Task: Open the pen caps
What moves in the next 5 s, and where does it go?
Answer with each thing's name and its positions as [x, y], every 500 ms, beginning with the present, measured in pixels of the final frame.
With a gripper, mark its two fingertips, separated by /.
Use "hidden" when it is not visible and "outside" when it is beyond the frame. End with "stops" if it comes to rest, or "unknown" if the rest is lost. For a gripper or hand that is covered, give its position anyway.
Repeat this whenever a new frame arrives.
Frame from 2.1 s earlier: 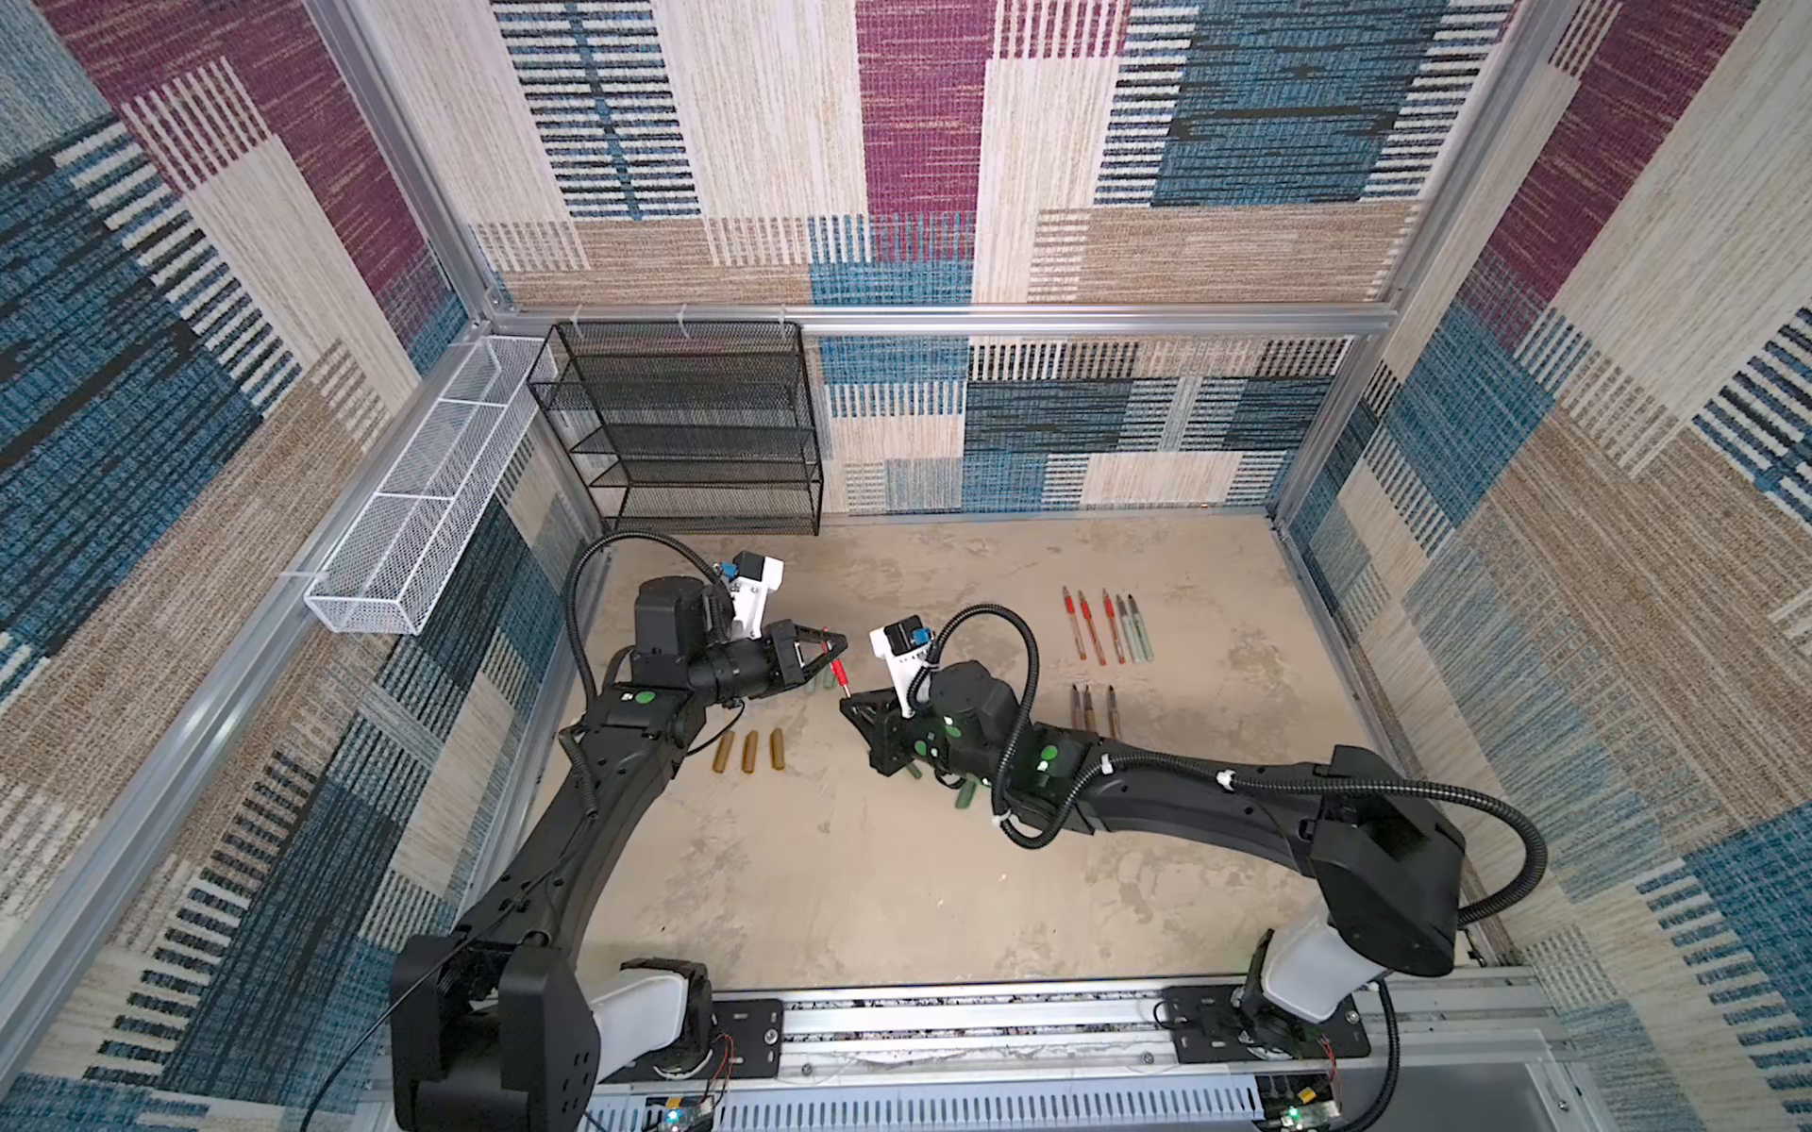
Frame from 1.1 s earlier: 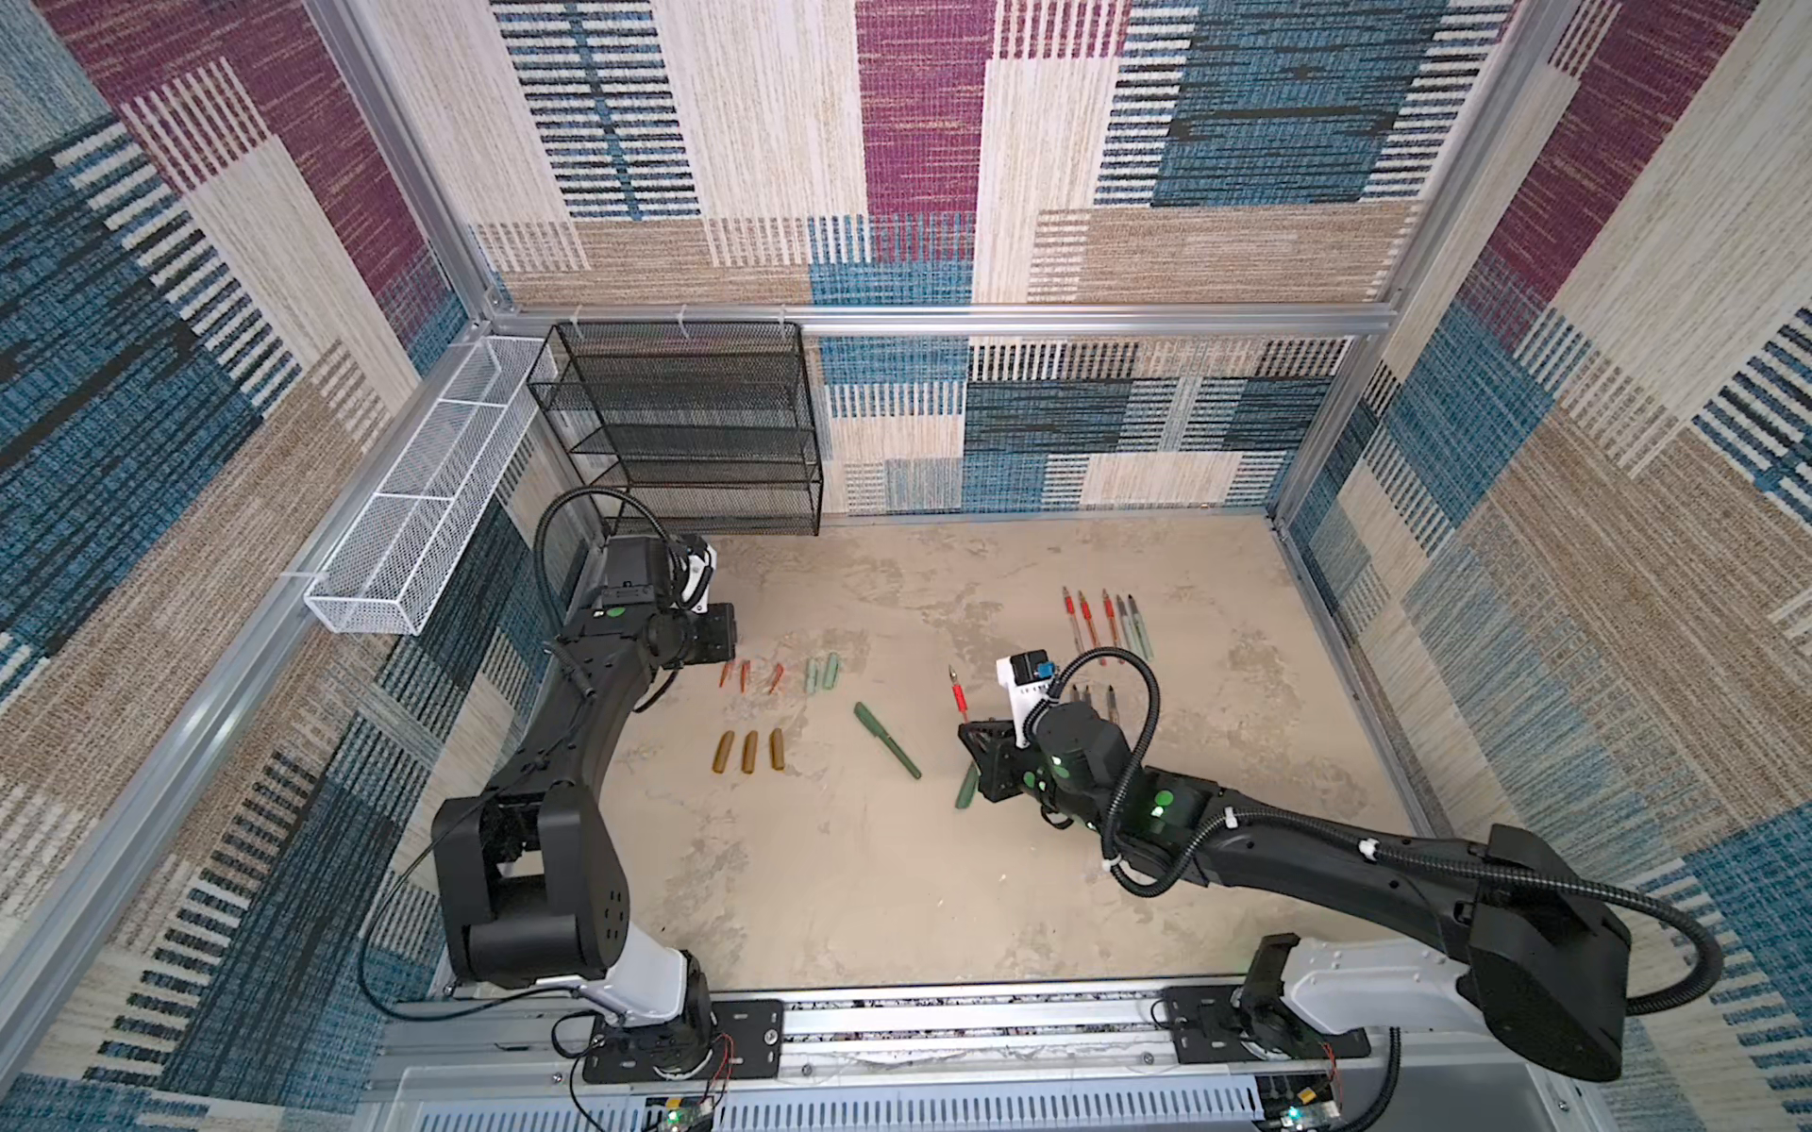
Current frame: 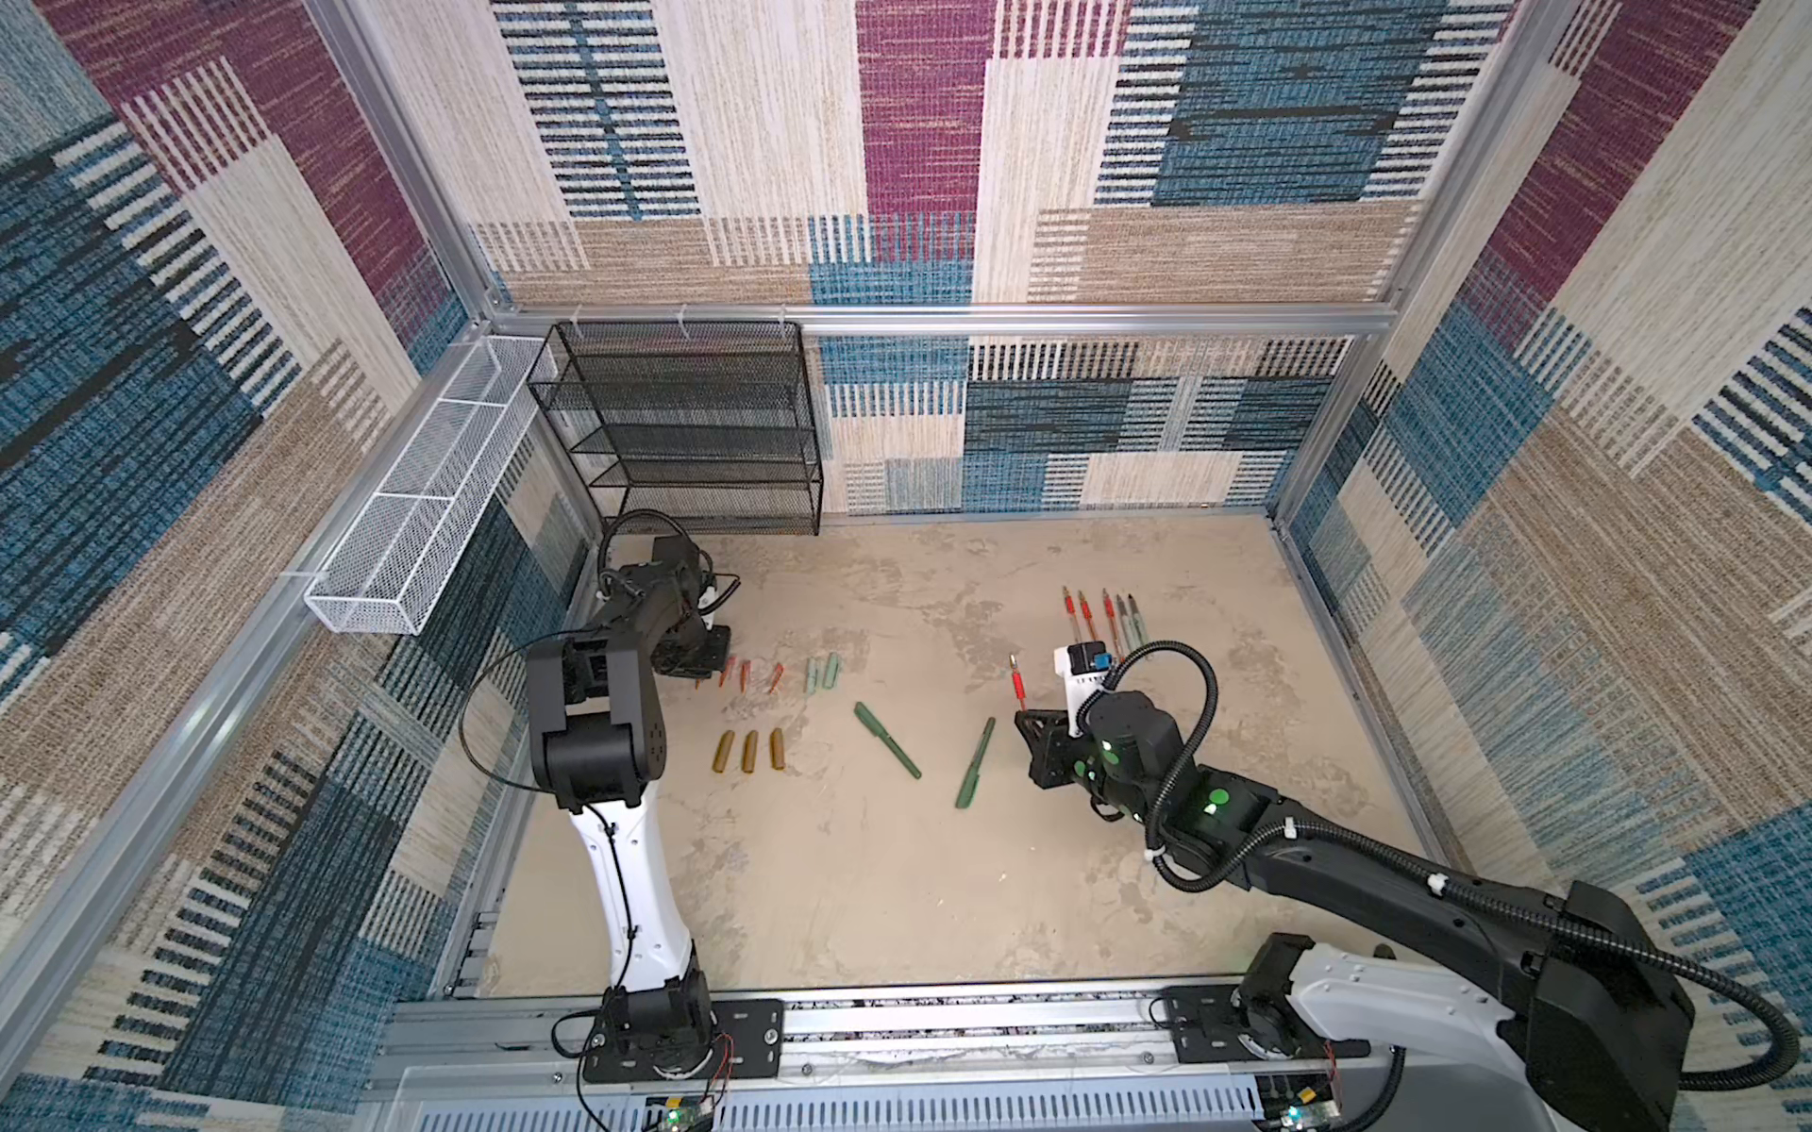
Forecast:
red pen: [1022, 696] [1032, 668] [1043, 622] [1039, 612] [1040, 616] stops
robot's left gripper: [699, 674]/[710, 675] [687, 654]/[709, 656] [685, 646]/[733, 647] [711, 673]/[770, 672] stops
robot's right gripper: [1018, 717]/[1023, 716] [1026, 698]/[1031, 698] [1038, 640]/[1043, 640] [1035, 618]/[1040, 617] [1042, 617]/[1046, 617] [1049, 628]/[1054, 628] [1045, 619]/[1060, 619] [977, 653]/[999, 650] [955, 720]/[976, 715] [983, 762]/[1004, 757] [979, 797]/[1001, 790]

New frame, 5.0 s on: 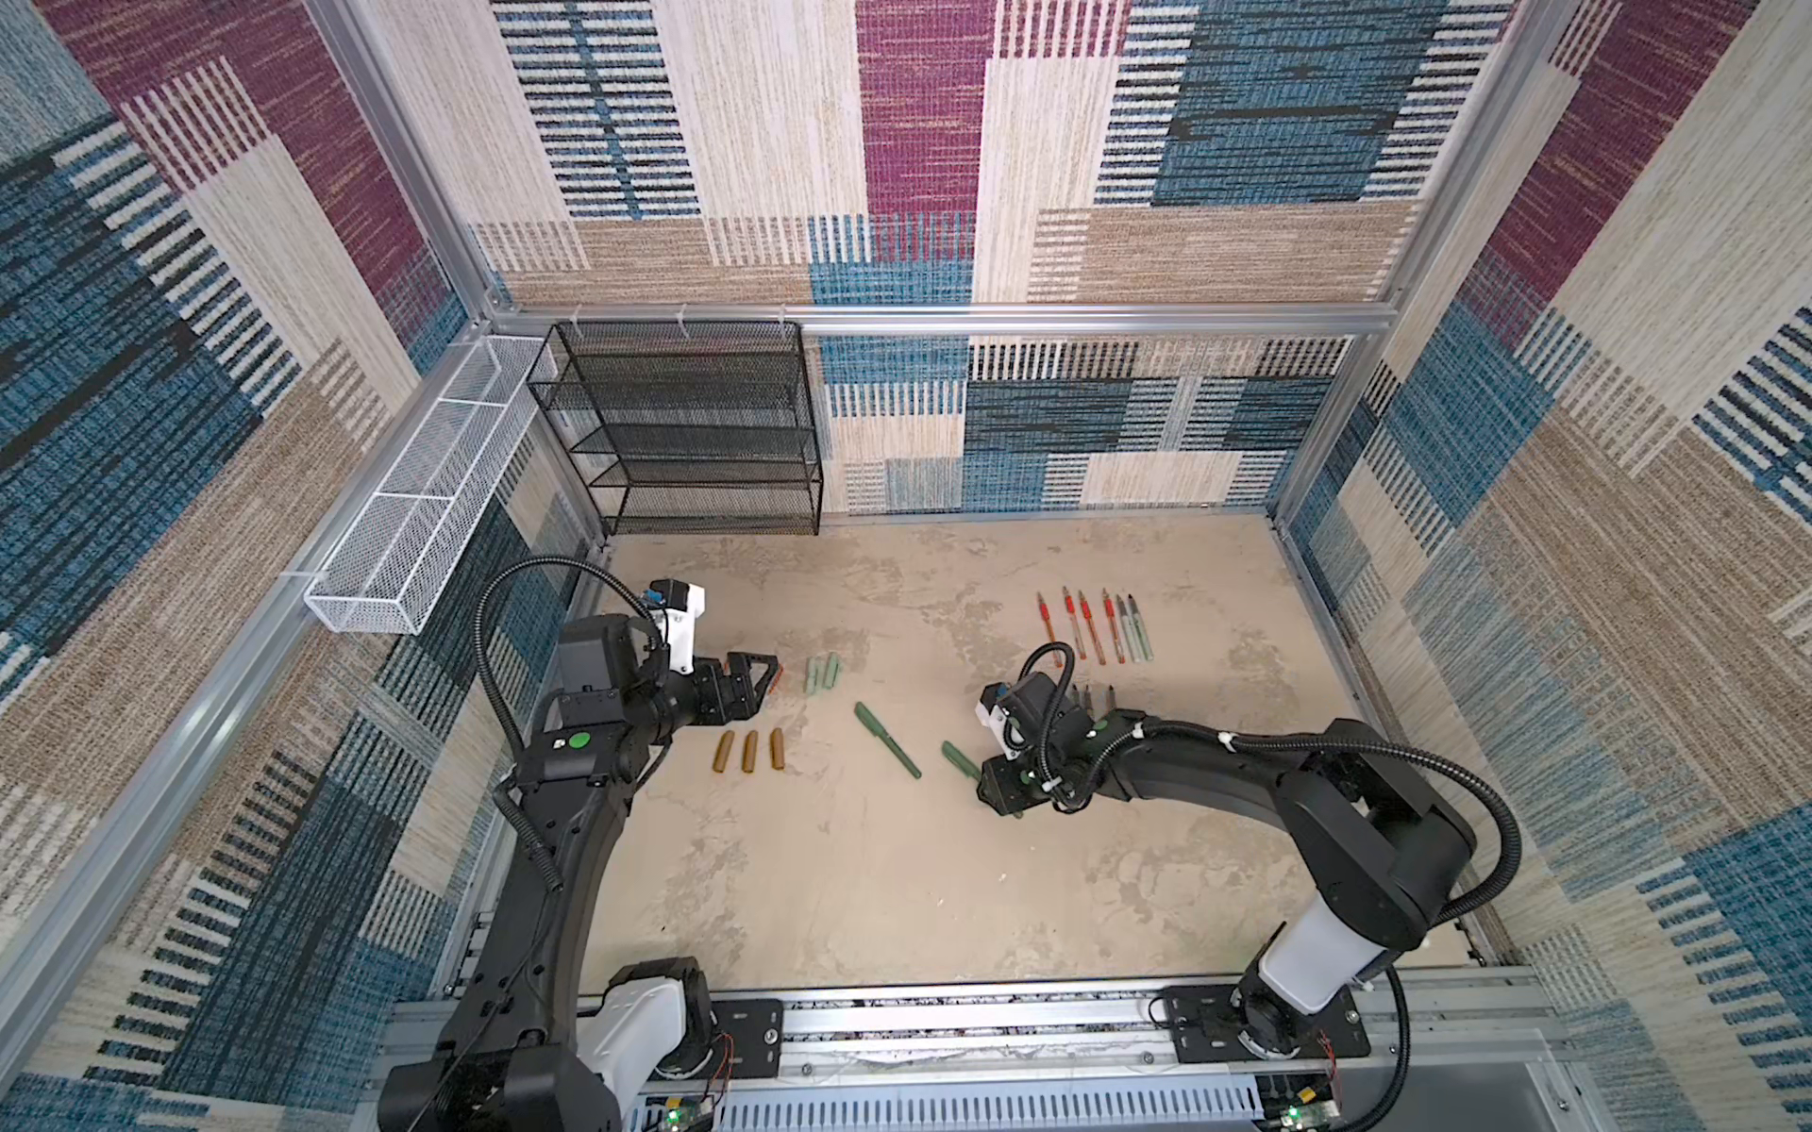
green pen: [988, 781] [988, 784] [986, 771] [926, 741] [885, 741] [863, 744] [868, 749] [867, 742] [869, 733] [870, 735] [960, 754]
green pen cap: [960, 758] [965, 753] [968, 732] [912, 696] [869, 696] [844, 698] [844, 704] [840, 697] [843, 693] [839, 692] [815, 678]
robot's left gripper: [718, 664]/[774, 662] [722, 663]/[777, 662] [757, 660]/[799, 660] [814, 672]/[841, 673] [856, 686]/[869, 687] [857, 685]/[861, 685] [852, 691]/[855, 689] [836, 660]/[841, 659] [855, 677]/[859, 676] [850, 677]/[854, 676] [823, 670]/[828, 668]
robot's right gripper: [979, 797]/[1001, 790] [985, 790]/[991, 787] [983, 770]/[990, 768] [913, 732]/[919, 731] [858, 737]/[863, 734] [853, 741]/[859, 738] [866, 755]/[870, 751] [884, 781]/[888, 779] [856, 742]/[868, 735] [867, 758]/[870, 755] [953, 768]/[958, 766]

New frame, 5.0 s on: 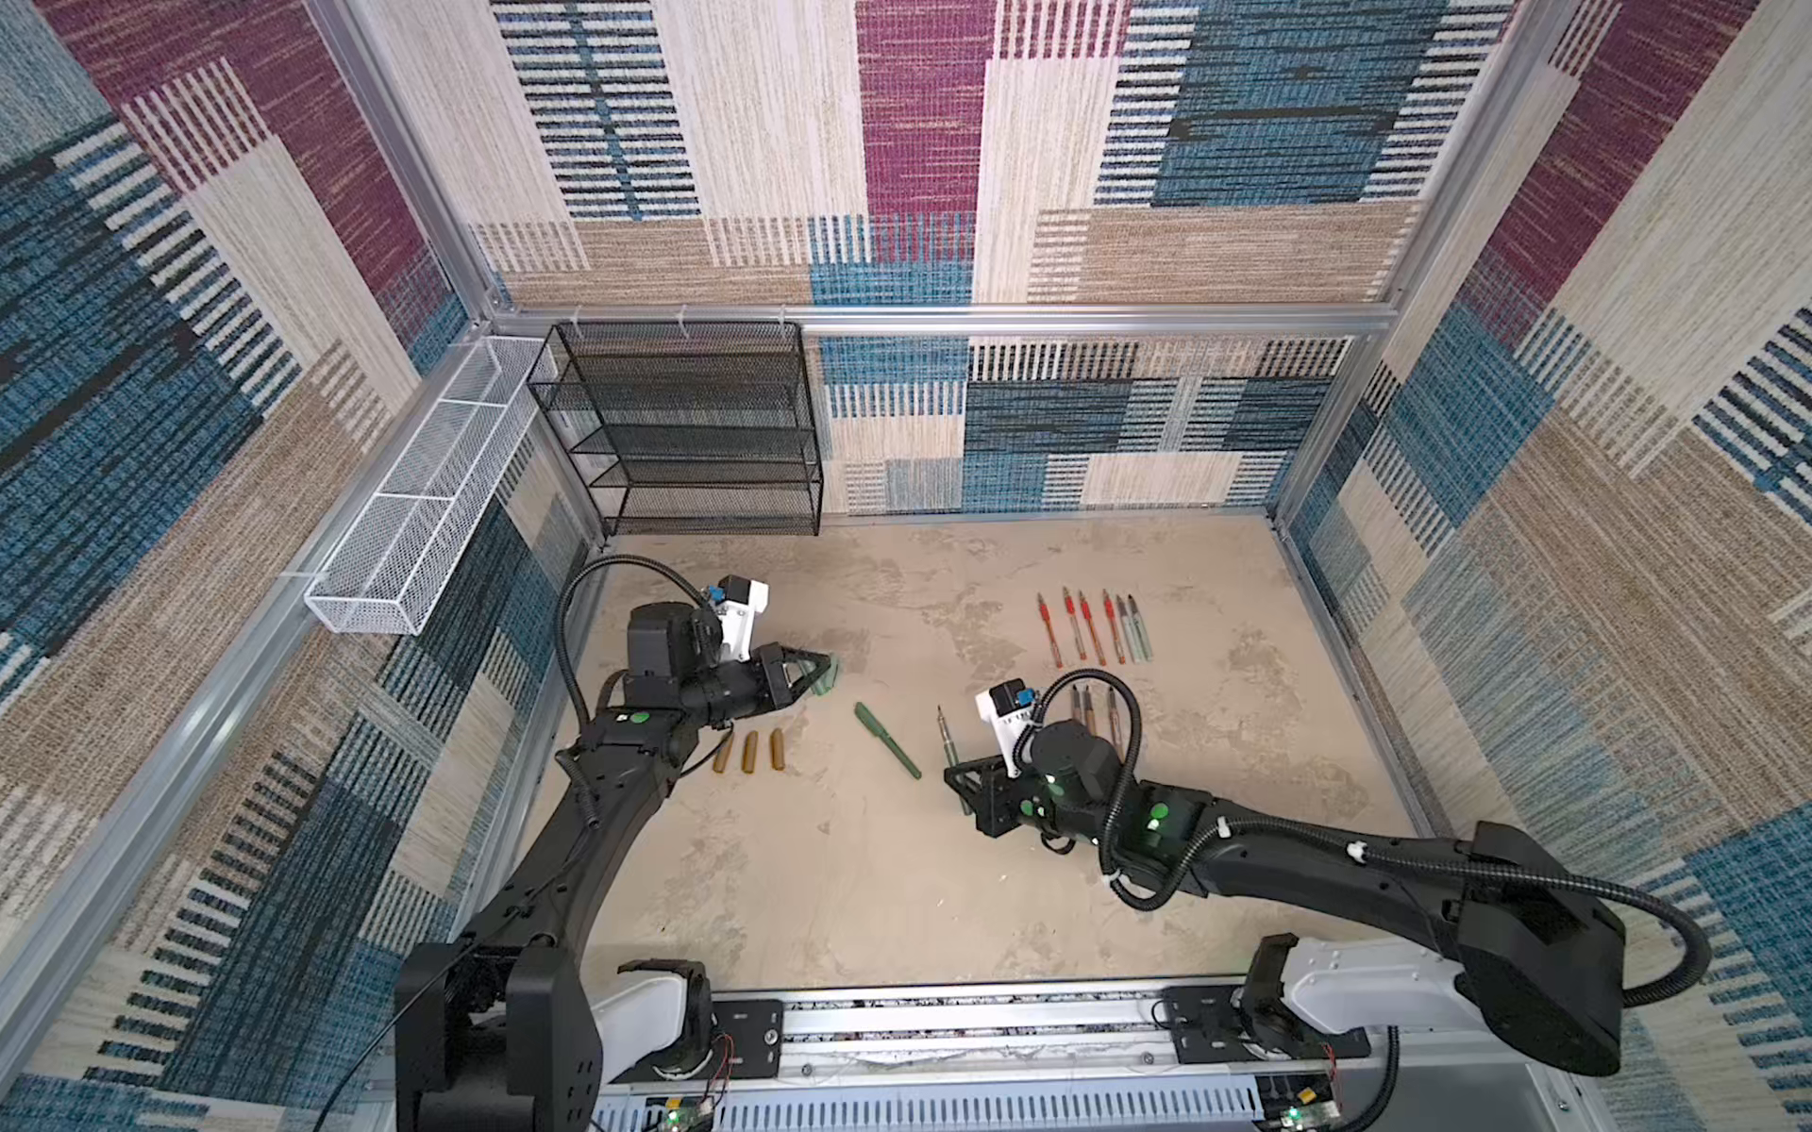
green pen: [954, 756] [1032, 738] [1110, 721] [1144, 718] [1144, 722] [1144, 724] [1144, 724] [1144, 724] [1144, 724] hidden hidden
green pen cap: [815, 676] [814, 698] [813, 720] [814, 731] stops
robot's left gripper: [822, 663]/[828, 661] [832, 726]/[839, 725] [817, 731]/[825, 730] [813, 731]/[826, 729] [796, 726]/[821, 722] [749, 698]/[793, 694] [704, 687]/[760, 680] stops
robot's right gripper: [947, 775]/[952, 773] [1057, 717]/[1062, 717] [1125, 713]/[1131, 714] [1138, 724]/[1144, 725] [1141, 727]/[1147, 728] [1136, 730]/[1150, 732] [1136, 691]/[1153, 693] [1004, 686]/[1028, 683] [890, 719]/[912, 709] [880, 742]/[896, 732] [893, 744]/[899, 740]

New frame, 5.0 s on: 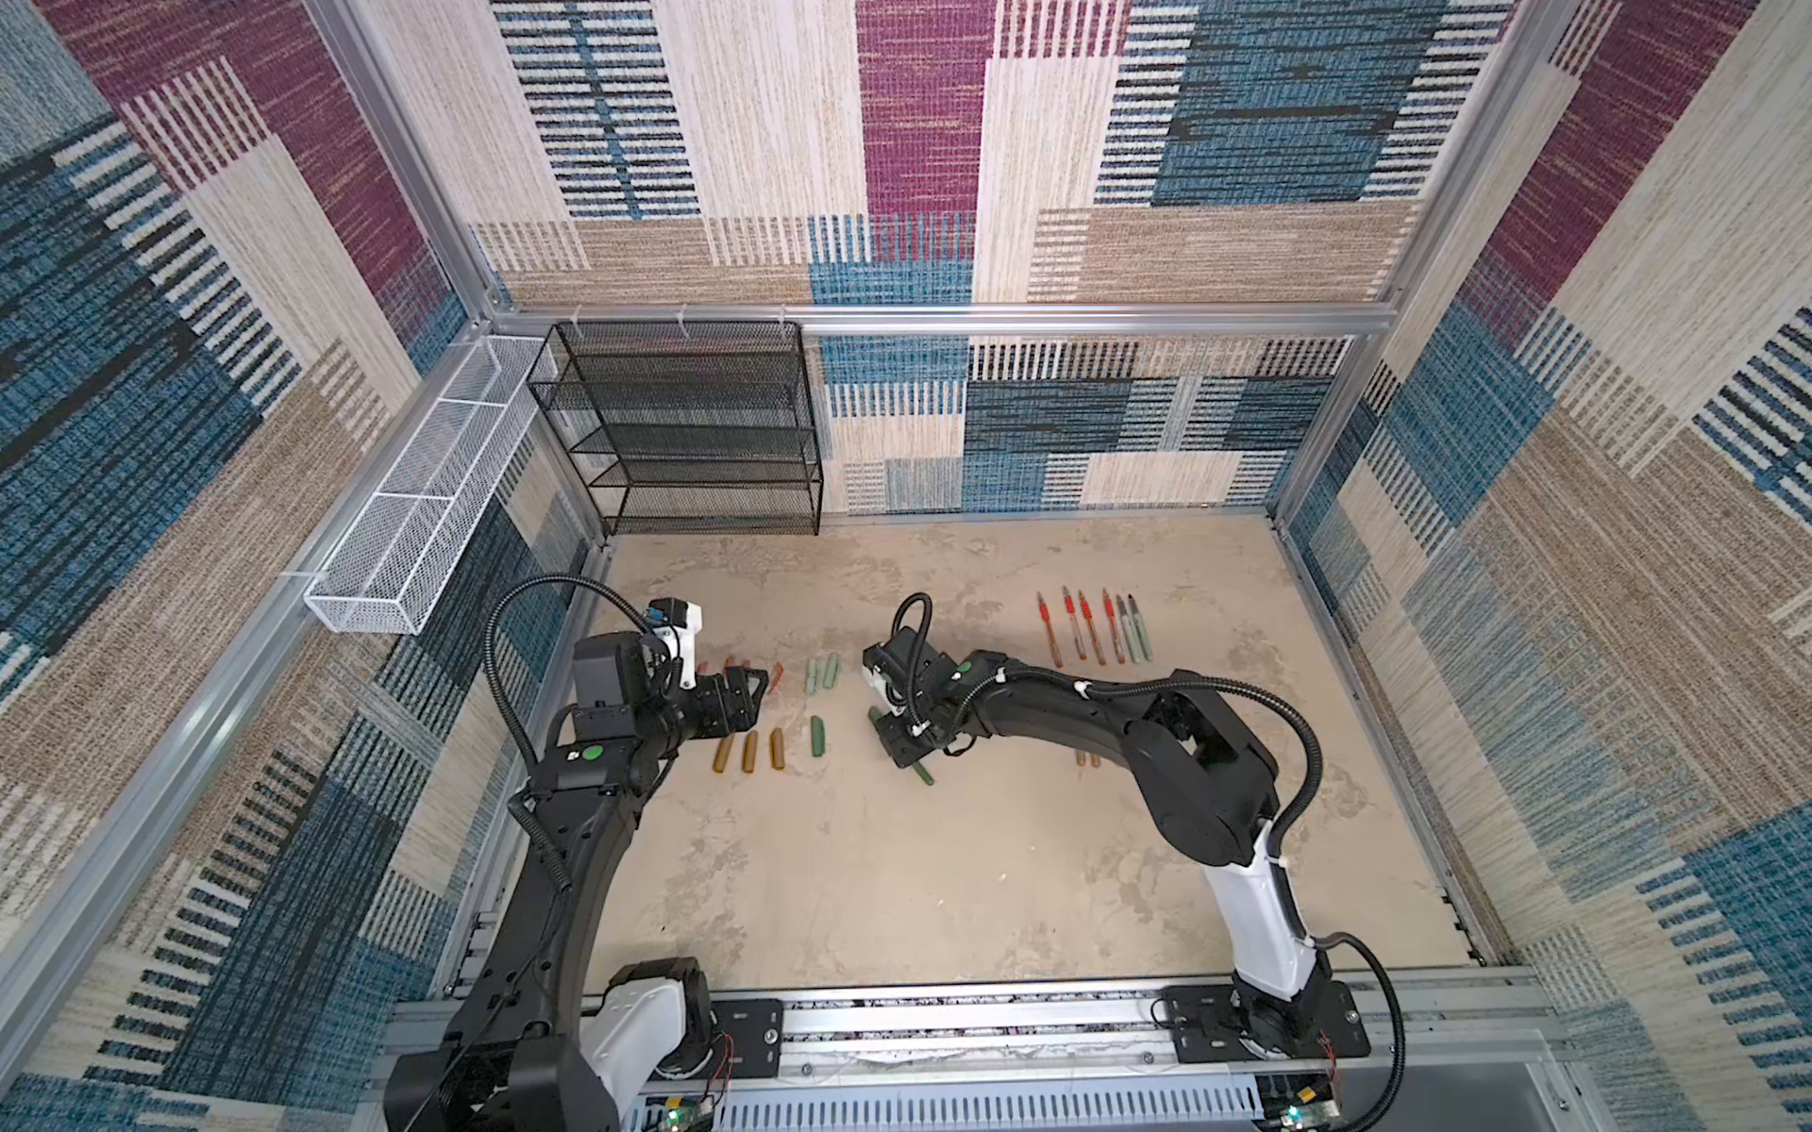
green pen: [906, 753] [873, 727] [844, 724] [831, 724] [838, 733] [886, 781] [964, 778] [1054, 733] [1075, 736] [1085, 723] [1115, 691]
green pen cap: [880, 724] [848, 689] [818, 684] [808, 685] [815, 691] [781, 663] [803, 671] [854, 728] stops
robot's left gripper: [710, 682]/[765, 677] [759, 675]/[797, 672] [815, 686]/[832, 682] [819, 680]/[823, 678] [815, 678]/[819, 677] [788, 648]/[792, 646] [814, 662]/[819, 660] [857, 725]/[863, 723] [850, 734]/[857, 733] [839, 743]/[853, 740] [824, 712]/[854, 708]
robot's right gripper: [893, 743]/[899, 740] [861, 716]/[867, 712] [827, 709]/[832, 706] [816, 722]/[826, 715] [819, 736]/[823, 733] [898, 820]/[902, 817] [950, 790]/[955, 788] [1050, 746]/[1057, 746] [1065, 750]/[1071, 749] [1069, 740]/[1075, 740] [1101, 697]/[1108, 697]

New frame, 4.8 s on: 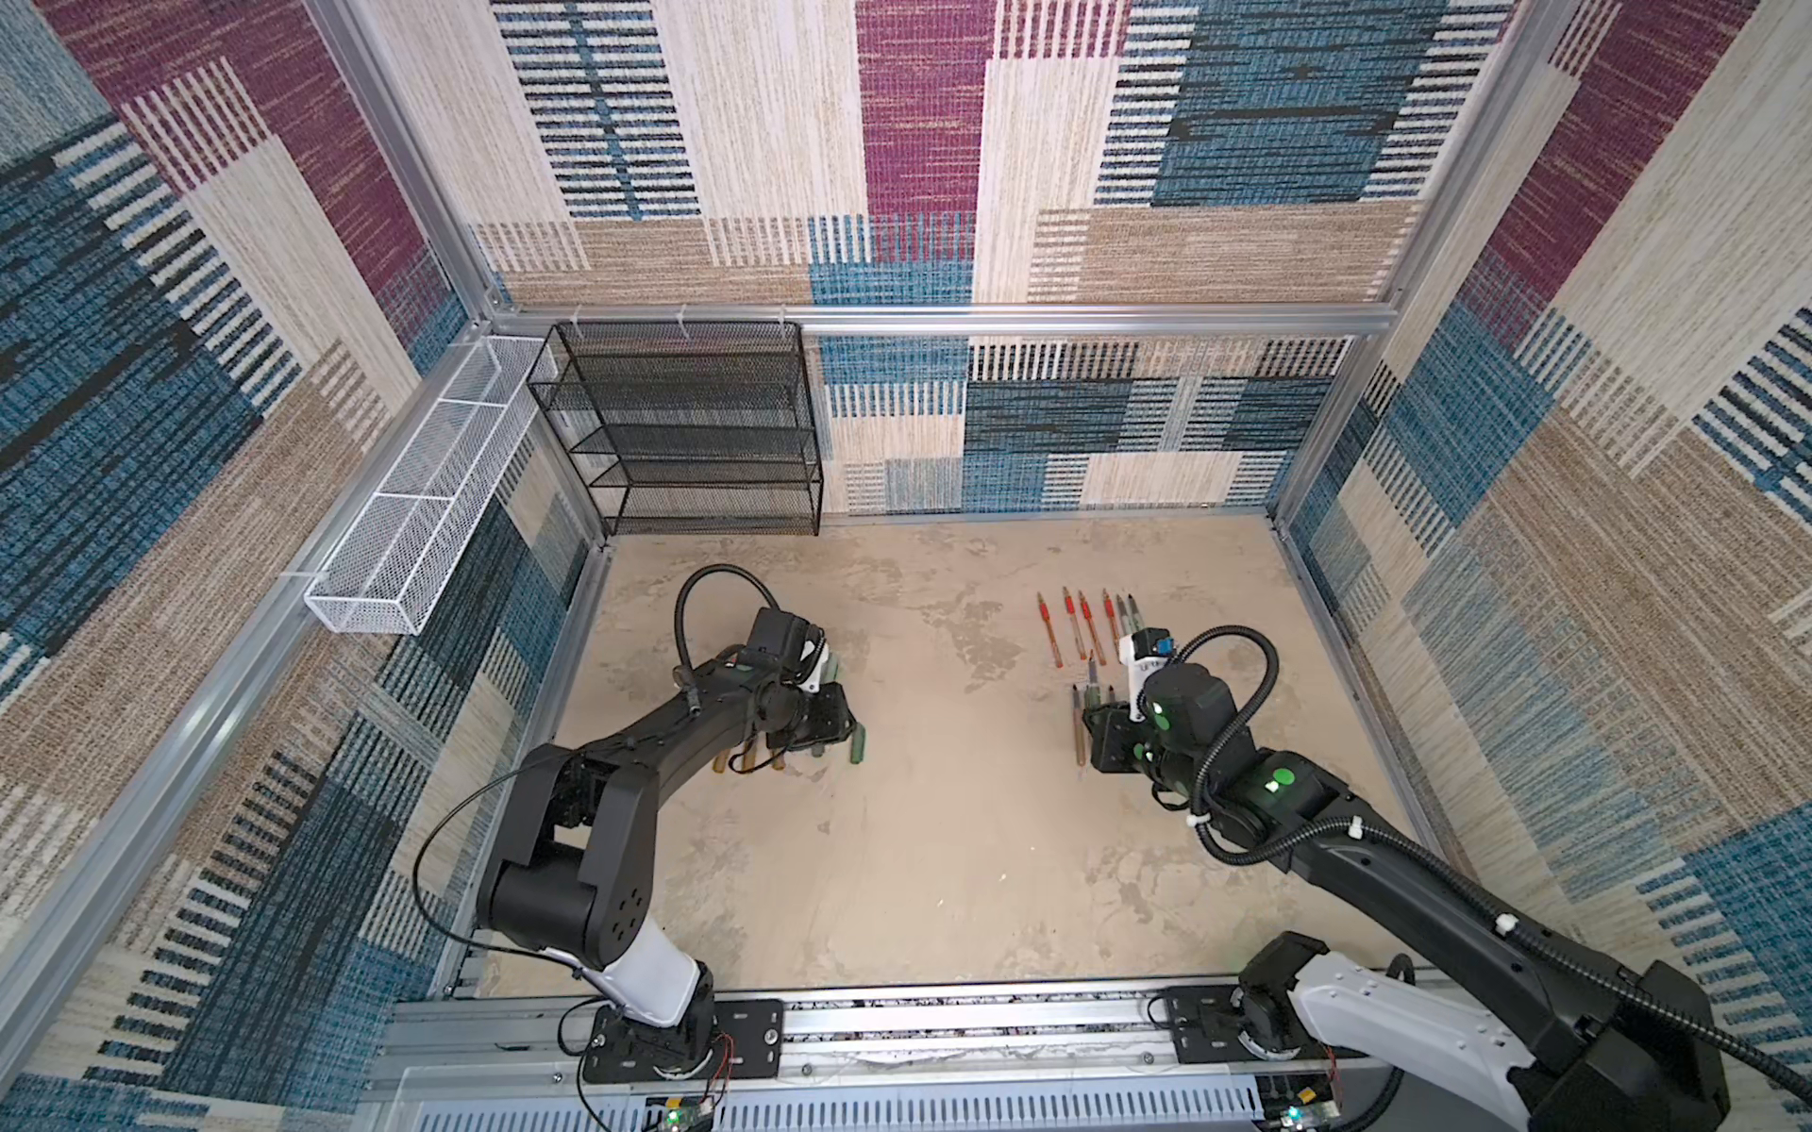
green pen: [1098, 705] [1141, 671] [1169, 705] [1169, 722] stops
robot's left gripper: [831, 730]/[856, 726] [797, 694]/[834, 695] [707, 677]/[761, 670] [691, 676]/[751, 668] [688, 679]/[749, 670] [676, 668]/[747, 659] [687, 706]/[756, 710] [697, 694]/[764, 698] [684, 674]/[753, 671] [682, 681]/[751, 678] [695, 699]/[764, 700]
robot's right gripper: [1086, 714]/[1093, 714] [1132, 684]/[1139, 685] [1161, 714]/[1168, 715] [1161, 730]/[1168, 730] [1158, 724]/[1174, 726] [1153, 652]/[1198, 655] [1163, 660]/[1235, 663] stops

